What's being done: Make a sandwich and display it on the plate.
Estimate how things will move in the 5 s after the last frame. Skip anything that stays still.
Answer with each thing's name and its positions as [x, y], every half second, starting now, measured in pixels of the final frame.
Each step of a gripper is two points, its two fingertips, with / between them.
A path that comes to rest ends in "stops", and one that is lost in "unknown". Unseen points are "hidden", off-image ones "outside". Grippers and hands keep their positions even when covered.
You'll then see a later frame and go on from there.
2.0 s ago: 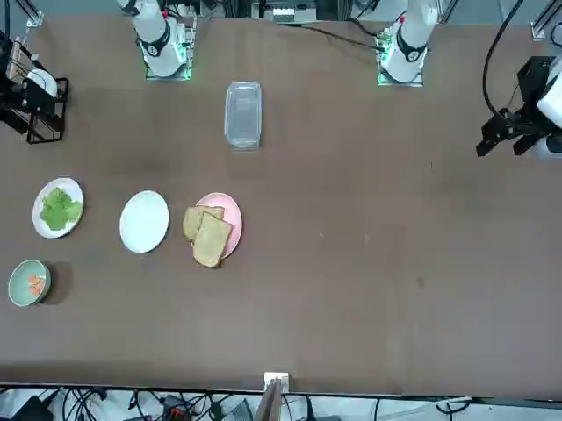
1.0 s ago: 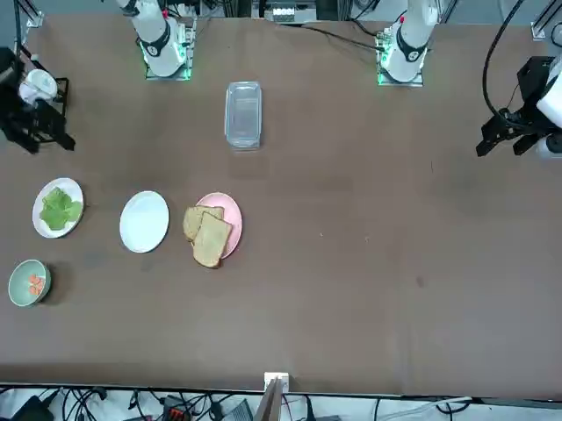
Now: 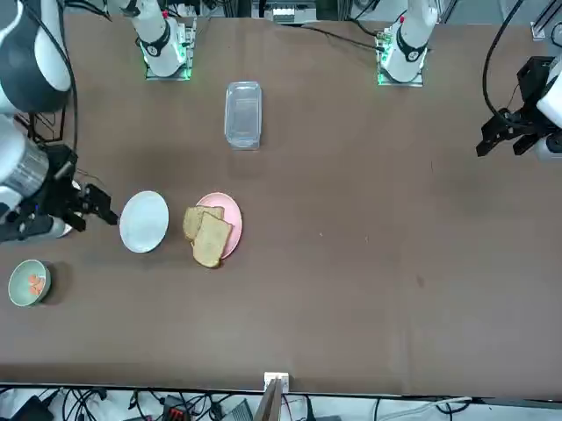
left gripper: [115, 220]/[83, 227] [136, 226]/[108, 239] [148, 239]/[123, 257] [164, 248]/[141, 270] [180, 256]/[160, 282] [194, 257]/[175, 283] [198, 257]/[181, 285] [197, 259]/[182, 286] [200, 253]/[189, 280] [204, 246]/[194, 272] [205, 247]/[195, 271]

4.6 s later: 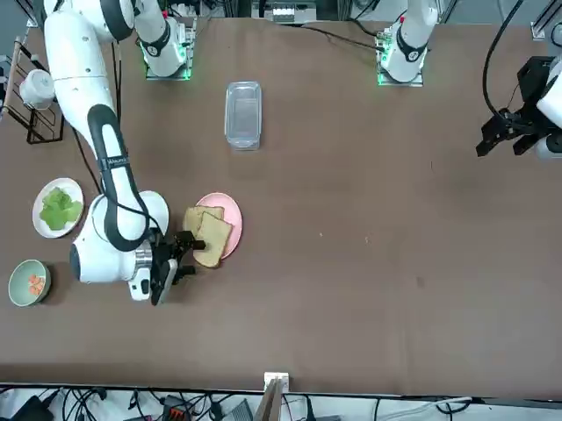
bread slice: [212, 239] [212, 239] [212, 239] [212, 239] [212, 239] [212, 239] [212, 239] [212, 240] [211, 242] [203, 246] [173, 246]
left gripper: [205, 245]/[195, 270] [205, 248]/[195, 272] [205, 251]/[195, 273] [205, 254]/[195, 275] [206, 255]/[197, 273] [207, 254]/[199, 269] [208, 251]/[202, 263] [207, 253]/[203, 262] [206, 256]/[202, 263] [196, 257]/[192, 264] [164, 256]/[160, 263]

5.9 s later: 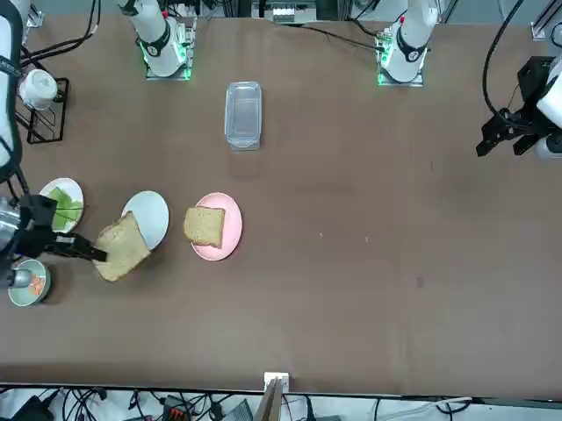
bread slice: [121, 247] [116, 234] [111, 221] [113, 217] [122, 222] [130, 227] [134, 228] [138, 228] stops
left gripper: [106, 255]/[104, 260] [102, 238]/[99, 242] [97, 221]/[94, 225] [99, 214]/[96, 219] [109, 219]/[105, 223] [118, 223]/[114, 227] [122, 224]/[118, 228] [125, 224]/[121, 228] [118, 215]/[119, 228] [101, 211]/[106, 225] [90, 199]/[97, 215]

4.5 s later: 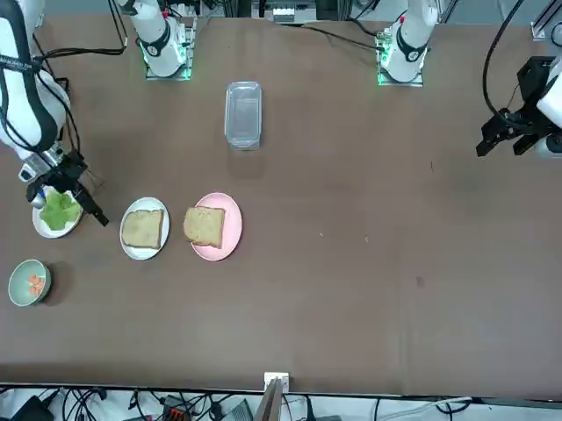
green bowl: [29, 282] [29, 282] [29, 282] [29, 282] [29, 282] [29, 282] [28, 284] [27, 285] [40, 273] [53, 262] [76, 251]
left gripper: [101, 211]/[106, 225] [90, 199]/[97, 215] [65, 189]/[76, 205] [54, 202]/[64, 218] [49, 223]/[56, 239] [44, 244]/[47, 260] [46, 252]/[48, 264] [47, 261]/[48, 269] [61, 255]/[61, 262] [76, 250]/[74, 255] [96, 246]/[94, 249]

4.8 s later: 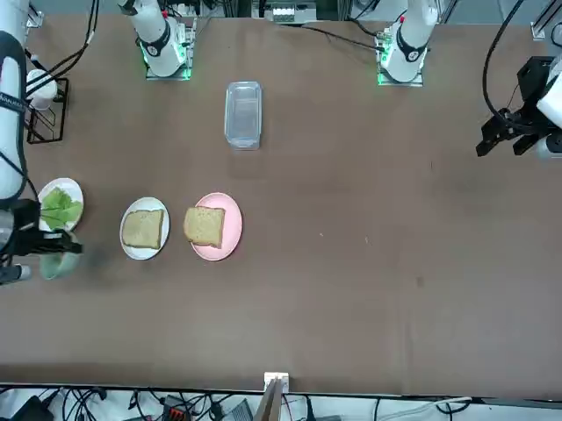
green bowl: [60, 256] [92, 246] [113, 238] [122, 231] [131, 224] [135, 223] [135, 223] [134, 222] stops
left gripper: [83, 247]/[81, 251] [109, 244]/[107, 247] [125, 238]/[123, 242] [131, 230]/[129, 234] [136, 222]/[135, 226] [138, 219]/[136, 223] [135, 218]/[134, 221] [132, 216]/[130, 219] [128, 214]/[126, 218] stops

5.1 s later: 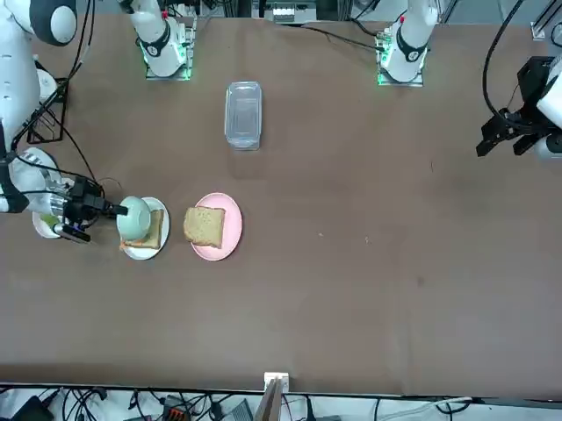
green bowl: [133, 218] [132, 219] [125, 224] [99, 238] [74, 252] [55, 267] [43, 283] [32, 295] [31, 293] stops
left gripper: [128, 210]/[126, 213] [127, 210]/[125, 214] [121, 214]/[119, 218] [104, 228]/[102, 232] [86, 242]/[85, 246] [72, 255]/[72, 259] [63, 266]/[62, 273] [54, 275]/[54, 283] [54, 268]/[53, 282] [56, 263]/[57, 278] [44, 245]/[49, 259]

